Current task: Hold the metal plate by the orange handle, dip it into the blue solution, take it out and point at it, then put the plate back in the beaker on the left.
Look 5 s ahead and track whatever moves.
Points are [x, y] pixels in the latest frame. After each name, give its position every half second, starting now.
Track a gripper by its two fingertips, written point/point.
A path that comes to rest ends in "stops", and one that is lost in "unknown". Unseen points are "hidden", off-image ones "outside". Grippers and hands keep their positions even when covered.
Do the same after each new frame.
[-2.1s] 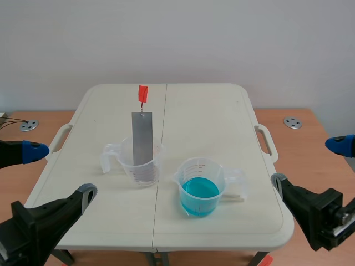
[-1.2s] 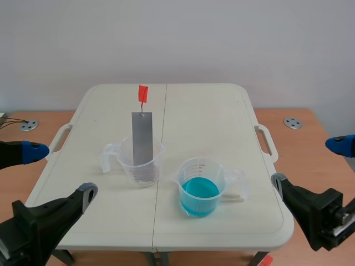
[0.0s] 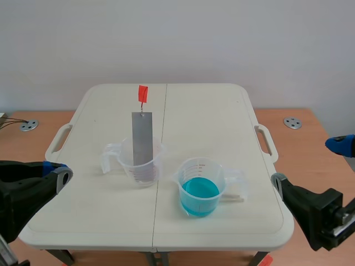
robot's left gripper: [66, 173]/[66, 173] [45, 251]/[45, 251] outside outside outside outside outside outside stops
robot's right gripper: [284, 175]/[335, 146] [274, 157]/[322, 129] [241, 133]/[286, 108] [208, 111]/[249, 91] [180, 103]/[218, 89] [154, 94]/[191, 83] [130, 90]/[166, 81] [118, 95]/[155, 88] [119, 100]/[151, 93] [126, 100]/[143, 96] [134, 98]/[136, 98]

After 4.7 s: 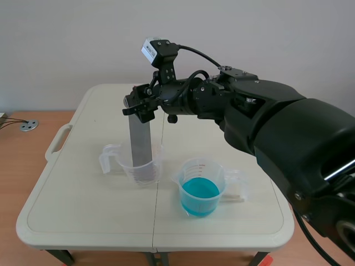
metal plate with orange handle: [140, 140] [138, 140] [130, 135] [128, 119] [129, 99] [135, 81] [144, 67] [170, 77] [202, 90] [211, 97] [211, 98]
robot's left gripper: outside outside outside outside outside outside outside [23, 243]/[23, 243] [42, 225]/[42, 225] [103, 169]/[103, 169] [134, 166]/[134, 166]
robot's right gripper: [129, 100]/[140, 97] [134, 98]/[135, 98] [119, 96]/[120, 96] [122, 81]/[123, 81] [121, 59]/[121, 58] [129, 33]/[130, 32] [128, 8]/[129, 7] [176, 10]/[177, 9] [218, 36]/[219, 36] [219, 46]/[221, 45] [219, 47]/[221, 46]

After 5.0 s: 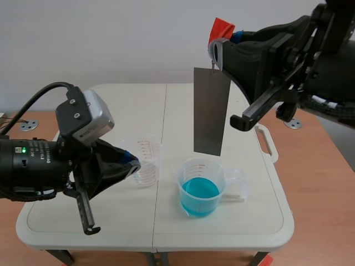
metal plate with orange handle: [211, 98] [211, 98] [211, 98] [211, 98] [211, 98] [211, 98] [211, 110] [211, 125] [204, 147] [204, 168] [206, 174]
robot's left gripper: [134, 166]/[134, 166] [167, 162]/[167, 162] [180, 158]/[180, 158] [184, 156]/[184, 156] [148, 164]/[148, 164] [37, 195]/[37, 195] outside outside outside outside outside
robot's right gripper: [219, 47]/[221, 46] [219, 47]/[221, 46] [219, 47]/[221, 46] [219, 47]/[221, 46] [219, 47]/[221, 46] [219, 47]/[221, 47] [219, 53]/[220, 52] [215, 79]/[216, 79] [212, 109]/[213, 108] [210, 137]/[211, 137] [211, 140]/[212, 140]

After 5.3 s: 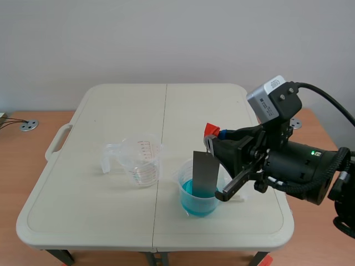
metal plate with orange handle: [206, 174] [206, 174] [206, 173] [206, 173] [206, 173] [205, 169] [203, 156] [201, 138] [196, 123] [193, 115] [192, 113]
robot's left gripper: outside outside outside outside outside outside outside outside outside [56, 192]/[56, 192] [122, 178]/[122, 178]
robot's right gripper: [211, 140]/[212, 140] [211, 140]/[212, 140] [211, 140]/[212, 140] [212, 139]/[212, 138] [212, 139]/[212, 138] [211, 138]/[212, 137] [208, 118]/[209, 118] [204, 98]/[205, 97] [199, 77]/[200, 76] [196, 66]/[197, 65] [196, 65]/[197, 64]

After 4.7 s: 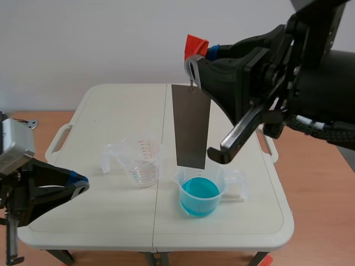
metal plate with orange handle: [191, 112] [192, 114] [192, 114] [192, 114] [192, 114] [192, 114] [192, 105] [188, 71] [175, 49] [155, 57] [137, 76]
robot's left gripper: [84, 185]/[84, 185] [137, 171]/[137, 171] [159, 165]/[159, 165] [159, 165]/[159, 165] [100, 157]/[100, 157] [4, 209]/[4, 209] outside outside outside stops
robot's right gripper: [195, 64]/[197, 63] [196, 65]/[197, 65] [196, 65]/[197, 65] [196, 65]/[197, 65] [196, 65]/[197, 65] [196, 65]/[197, 65] [196, 58]/[197, 57] [198, 3]/[200, 2] outside outside [133, 23]/[134, 23]

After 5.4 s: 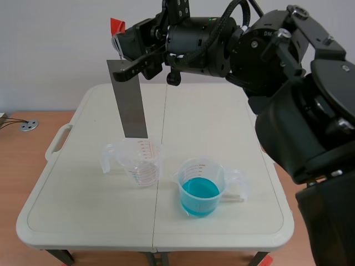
metal plate with orange handle: [126, 89] [118, 109] [123, 123] [128, 138] [131, 144] [135, 145] [138, 142] [140, 140] stops
robot's left gripper: outside outside outside outside outside outside outside outside outside outside/[20, 201] [9, 125]/[57, 148]
robot's right gripper: [120, 41]/[121, 41] [112, 64]/[113, 64] [115, 84]/[116, 84] [121, 105]/[122, 105] [124, 111]/[125, 111] [127, 112]/[128, 112] [136, 109]/[155, 102] [137, 97]/[176, 89] [165, 104]/[203, 90] [186, 132]/[225, 108] [198, 155]/[243, 126]

